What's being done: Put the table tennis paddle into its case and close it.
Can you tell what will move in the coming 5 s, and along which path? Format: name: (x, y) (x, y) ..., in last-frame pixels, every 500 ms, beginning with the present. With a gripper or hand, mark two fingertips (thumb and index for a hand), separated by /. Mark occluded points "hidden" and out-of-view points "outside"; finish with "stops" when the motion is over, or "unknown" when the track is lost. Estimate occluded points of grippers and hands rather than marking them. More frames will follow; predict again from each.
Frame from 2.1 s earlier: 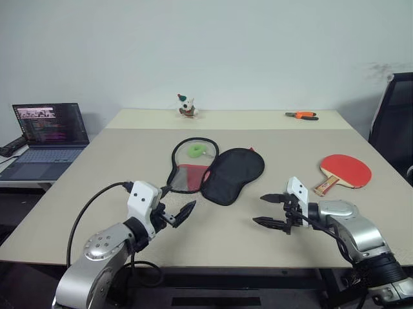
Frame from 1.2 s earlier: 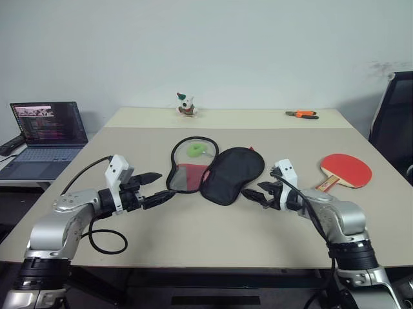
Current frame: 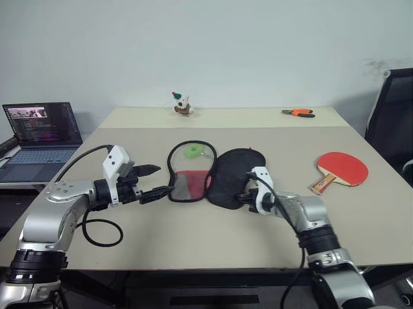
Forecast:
red table tennis paddle: (341, 172) (341, 172) (341, 172) (340, 172) (338, 170) (331, 168) (309, 164) (317, 181) (315, 181) (297, 172) (261, 160)
red and black paddle case: (217, 174) (228, 176) (234, 177) stops
green ring zipper charm: (194, 151) (202, 154) (206, 156) stops
left gripper: (161, 168)/(175, 187) (165, 168)/(178, 188) (169, 168)/(181, 188) (177, 167)/(189, 188) (192, 163)/(201, 185) (192, 163)/(201, 185) (192, 164)/(201, 186) (195, 166)/(204, 188) (197, 168)/(206, 190) (193, 170)/(201, 192) (188, 171)/(197, 194)
right gripper: (237, 194)/(236, 198) (255, 192)/(253, 196) (272, 181)/(267, 188) (308, 153)/(291, 172) (326, 171)/(312, 178) (313, 177)/(307, 180) (316, 180)/(310, 183) (328, 197)/(320, 203) (326, 194)/(316, 201) (307, 188)/(301, 191) (271, 178)/(265, 180)

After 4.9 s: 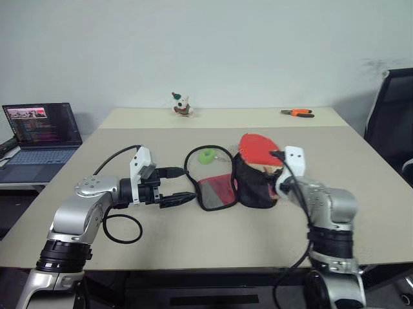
red table tennis paddle: (262, 158) (259, 167) (258, 169) (259, 169) (263, 169) (265, 169) (268, 170) (264, 169) (263, 169) (254, 173) (239, 184)
red and black paddle case: (234, 177) (234, 177) (234, 177) (236, 177) (238, 177) (240, 177) (258, 173) (262, 175) (262, 175) (253, 180) (238, 192)
green ring zipper charm: (206, 156) (206, 156) (206, 156) (208, 156) (210, 155) (211, 155) (216, 154) (212, 154) (212, 154) (207, 157) (202, 162)
left gripper: (188, 171)/(197, 194) (187, 170)/(197, 194) (187, 171)/(197, 194) (169, 169)/(184, 186) (176, 181)/(182, 186) (203, 179)/(205, 182) (238, 157)/(240, 160) (243, 157)/(244, 159) (214, 164)/(214, 166) (201, 172)/(201, 174) (197, 188)/(197, 190)
right gripper: (272, 176)/(267, 179) (266, 183)/(260, 185) (265, 183)/(257, 186) (255, 161)/(237, 176) (259, 159)/(249, 179) (272, 167)/(261, 187) (293, 174)/(280, 191) (292, 175)/(280, 187) (279, 180)/(274, 185) (264, 186)/(261, 189) (247, 199)/(246, 201)

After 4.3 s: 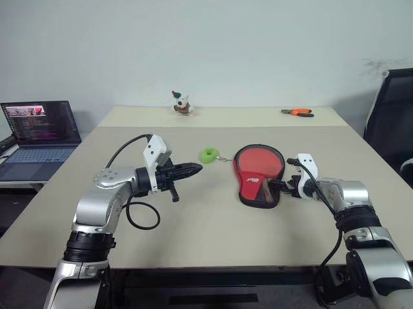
red table tennis paddle: (260, 169) (245, 180) (230, 191) (219, 202) (222, 209) stops
red and black paddle case: (259, 175) (244, 187) (229, 199) (219, 211) (222, 218) stops
green ring zipper charm: (209, 155) (204, 160) (198, 165) (194, 171) (195, 175) (195, 176) (198, 175) (200, 174) (200, 174) (201, 173) (196, 174)
left gripper: (202, 166)/(203, 168) (198, 181)/(199, 184) (195, 197)/(195, 199) (192, 210)/(192, 213) (192, 211)/(192, 214) (191, 209)/(191, 211) (181, 188)/(190, 196) (179, 170)/(195, 179) (190, 170)/(202, 177) (198, 173)/(203, 178) (194, 174)/(197, 177)
right gripper: (270, 182)/(268, 184) (254, 194)/(252, 196) (238, 206)/(236, 208) (226, 219)/(225, 222) (234, 227)/(233, 231) (244, 216)/(234, 227) (235, 207)/(220, 223) (225, 205)/(210, 221) (227, 204)/(211, 219) (230, 199)/(213, 213) (229, 197)/(212, 212)

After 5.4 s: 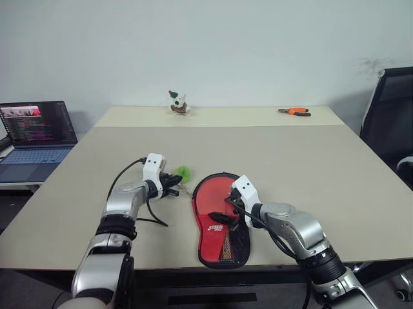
red table tennis paddle: (222, 210) (224, 210) (226, 211) (227, 211) (229, 211) (231, 213) (231, 213) (231, 213) (231, 213) (225, 212) (226, 212)
red and black paddle case: (222, 219) (224, 219) (226, 219) (227, 219) (229, 220) (231, 221) (231, 221) (231, 221) (231, 221) (225, 220) (226, 220)
green ring zipper charm: (181, 174) (188, 172) (196, 170) (205, 163) (219, 160) hidden hidden hidden hidden (270, 194) (273, 193)
white handheld controller: hidden hidden hidden hidden (6, 118) (15, 123) (22, 132) (14, 148) hidden hidden hidden
left gripper: (179, 176)/(183, 178) (187, 173)/(190, 176) (194, 171)/(197, 173) (203, 164)/(205, 166) (216, 160)/(219, 162) (233, 164)/(236, 166) (247, 170)/(249, 173) (263, 180)/(265, 182) (272, 186)/(274, 188) (267, 176)/(274, 187) (229, 146)/(236, 159)
right gripper: (225, 200)/(208, 214) (223, 201)/(207, 216) (222, 202)/(206, 217) (229, 205)/(212, 222) (234, 211)/(217, 230) (236, 215)/(220, 235) (236, 216)/(220, 236) (236, 216)/(220, 236) (236, 216)/(220, 236) (230, 215)/(214, 235) (236, 207)/(220, 224)
human hand: outside outside outside outside (8, 106)/(15, 109) (21, 112)/(30, 118) (27, 125)/(41, 130) (19, 140)/(34, 146) (11, 152)/(24, 156) outside outside

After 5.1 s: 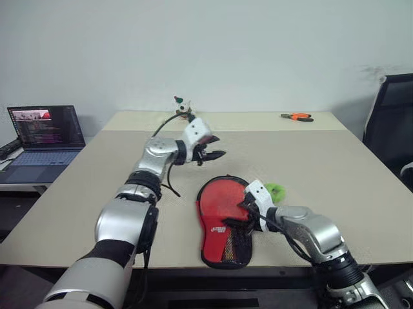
red table tennis paddle: (226, 212) (227, 212) (228, 212) (228, 212) (230, 212) (230, 212) (229, 213) (228, 213) (231, 214) (233, 216) (234, 216)
red and black paddle case: (226, 220) (227, 220) (228, 220) (228, 220) (230, 221) (231, 221) (229, 221) (228, 221) (231, 223) (234, 224) (234, 225)
green ring zipper charm: (274, 192) (275, 192) (275, 192) (275, 192) (281, 194) (282, 204) (280, 213) (279, 221) (281, 239) (283, 267) (278, 291)
left gripper: (219, 139)/(226, 153) (222, 158)/(229, 171) (225, 177)/(231, 190) (228, 193)/(233, 205) (232, 195)/(237, 207) (239, 199)/(242, 213) (237, 201)/(240, 216) (234, 202)/(236, 216) (235, 203)/(238, 217) (237, 205)/(240, 218) (237, 205)/(242, 219)
right gripper: (237, 205)/(221, 221) (250, 199)/(237, 216) (263, 193)/(252, 211) (273, 189)/(265, 205) (280, 194)/(276, 201) (282, 204)/(279, 211) (280, 213)/(277, 220) (279, 222)/(275, 229) (280, 240)/(277, 248) (283, 268)/(280, 278) (280, 284)/(276, 297)

